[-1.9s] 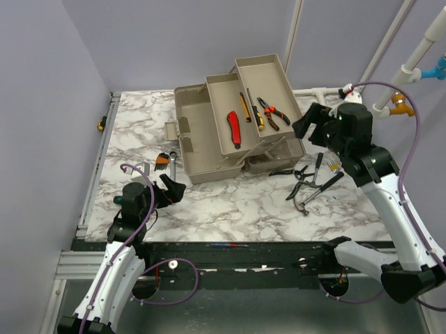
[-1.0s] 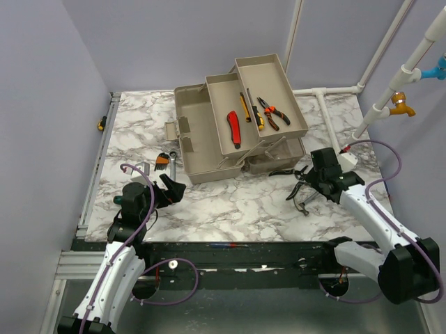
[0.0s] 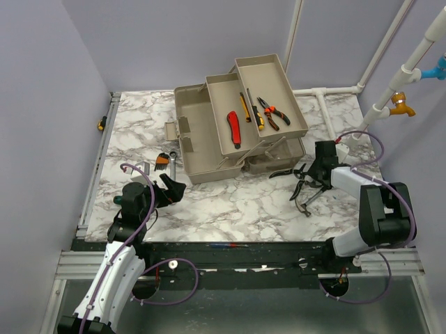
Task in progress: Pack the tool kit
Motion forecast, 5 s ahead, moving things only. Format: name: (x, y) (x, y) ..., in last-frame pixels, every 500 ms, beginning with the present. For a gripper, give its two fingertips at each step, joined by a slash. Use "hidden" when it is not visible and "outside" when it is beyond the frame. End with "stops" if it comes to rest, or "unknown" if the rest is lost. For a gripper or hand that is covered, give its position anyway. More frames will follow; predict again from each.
small claw hammer: (316, 173) (319, 170) (333, 155) (312, 119) (248, 113) (208, 132) (202, 140) (203, 152) stops
robot's right gripper: (313, 174)/(321, 178) (318, 176)/(318, 176) (336, 158)/(336, 159) (309, 127)/(309, 127) (248, 114)/(248, 114) (203, 133)/(203, 133) (202, 140)/(202, 140) (196, 144)/(206, 143) (204, 136)/(215, 135) (278, 166)/(293, 170) (313, 184)/(329, 198)

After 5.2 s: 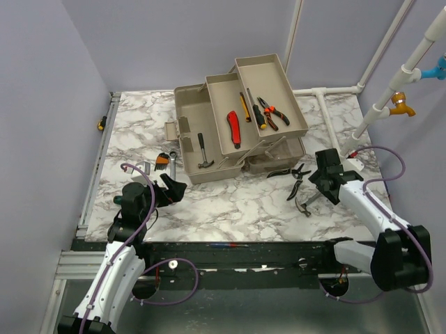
large claw hammer: (321, 193) (321, 193) (320, 188) (320, 169) (310, 138) (262, 123) (223, 127) (197, 134) (201, 138) (206, 141) (206, 141)
robot's right gripper: (318, 182)/(333, 196) (323, 180)/(335, 192) (330, 181)/(331, 181) (336, 155)/(337, 155) (314, 120)/(315, 120) (264, 103)/(265, 103) (192, 114)/(194, 114) (189, 119)/(191, 118) (189, 124)/(202, 121) (218, 110)/(236, 108) (275, 163)/(293, 165)

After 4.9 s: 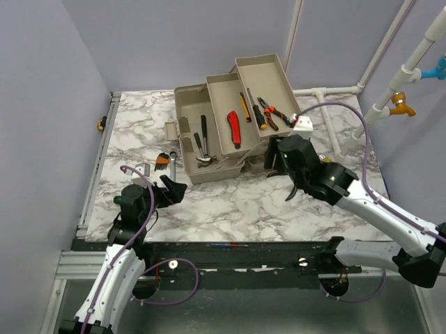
black pruning shears: (291, 179) hidden hidden (293, 177) (301, 166) (318, 144) (286, 127) (215, 125) (192, 134) (201, 150) (199, 151)
robot's left gripper: (167, 188)/(185, 185) (167, 188)/(185, 185) (167, 188)/(185, 185) (167, 188)/(185, 185) (168, 188)/(186, 185) (193, 177)/(199, 175) (204, 180)/(201, 176) (191, 178)/(202, 176) (161, 180)/(180, 173) (155, 182)/(175, 171) (167, 176)/(183, 166)
robot's right gripper: (266, 152)/(285, 153) (279, 188)/(296, 195) (287, 189)/(301, 197) (294, 190)/(296, 191) (306, 185)/(308, 187) (321, 160)/(323, 161) (291, 142)/(293, 143) (226, 137)/(228, 137) (206, 142)/(208, 141) (201, 142)/(214, 136) (222, 134)/(240, 128)

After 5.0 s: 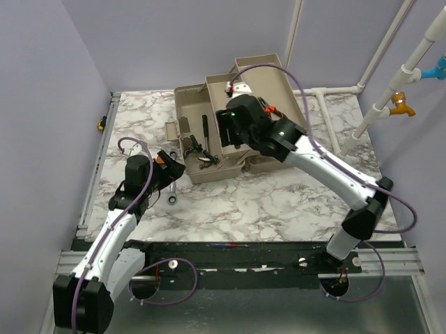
robot's left gripper: (167, 176)/(183, 166) (166, 157)/(180, 148) (182, 158)/(185, 156) (179, 156)/(180, 156) (174, 156)/(174, 155) (174, 156)/(175, 156) (175, 156)/(175, 156) (176, 156)/(176, 156) (182, 156)/(183, 156) (156, 156)/(171, 148) (139, 149)/(155, 140)
robot's right gripper: (221, 134)/(239, 128) (260, 138)/(281, 135) (285, 160)/(306, 163) (289, 184)/(308, 190) (303, 175)/(315, 186) (300, 157)/(311, 166) (287, 148)/(294, 153) (291, 151)/(291, 151) (300, 145)/(308, 148) (311, 135)/(326, 144) (310, 132)/(325, 142)

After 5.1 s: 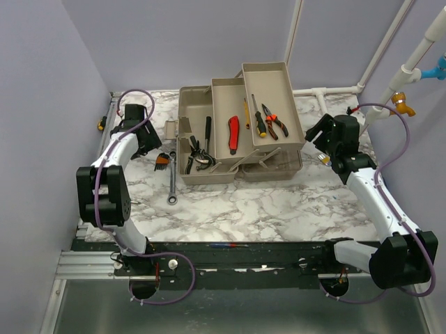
orange hex key set: (162, 161) (161, 161) (154, 161) (158, 155) (203, 133) (234, 128) (242, 131) (242, 131) (242, 132) (242, 133) hidden
robot's left gripper: (141, 154)/(156, 147) (152, 161)/(166, 155) (157, 160)/(158, 160) (150, 149)/(151, 149) (199, 124)/(199, 124) (223, 114)/(242, 103) (181, 116)/(205, 108) (160, 164)/(177, 155) (181, 158)/(181, 158) (189, 161)/(189, 161) (191, 163)/(192, 163)
robot's right gripper: (309, 131)/(324, 141) (308, 129)/(323, 139) (309, 128)/(324, 137) (310, 127)/(324, 136) (315, 125)/(329, 135) (315, 134)/(329, 144) (304, 148)/(316, 157) (293, 156)/(302, 162) (297, 157)/(299, 158) (308, 147)/(311, 147) (301, 137)/(303, 136)

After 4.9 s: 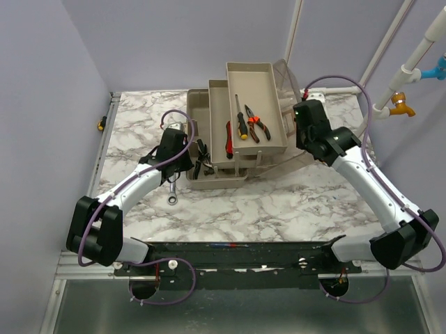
beige cantilever toolbox: (248, 127) (241, 124) (232, 125) (228, 129) (231, 132) (236, 137) stops
robot's left gripper: (191, 163)/(191, 163) (192, 165)/(192, 165) (194, 165)/(194, 165) (197, 165)/(198, 165) (204, 169)/(204, 168) (197, 172)/(211, 169) (177, 164)/(190, 158) (178, 158)/(180, 156) (183, 152)/(183, 152) (202, 146)/(202, 146) (203, 137)/(203, 137)
robot's right gripper: (302, 138)/(305, 138) (272, 126)/(274, 125) (222, 140)/(231, 135) (181, 160)/(205, 144) (217, 128)/(246, 120) (233, 134)/(261, 130) (242, 130)/(268, 128) (246, 126)/(270, 127) (242, 129)/(263, 131) (248, 130)/(262, 133) (249, 130)/(262, 132)

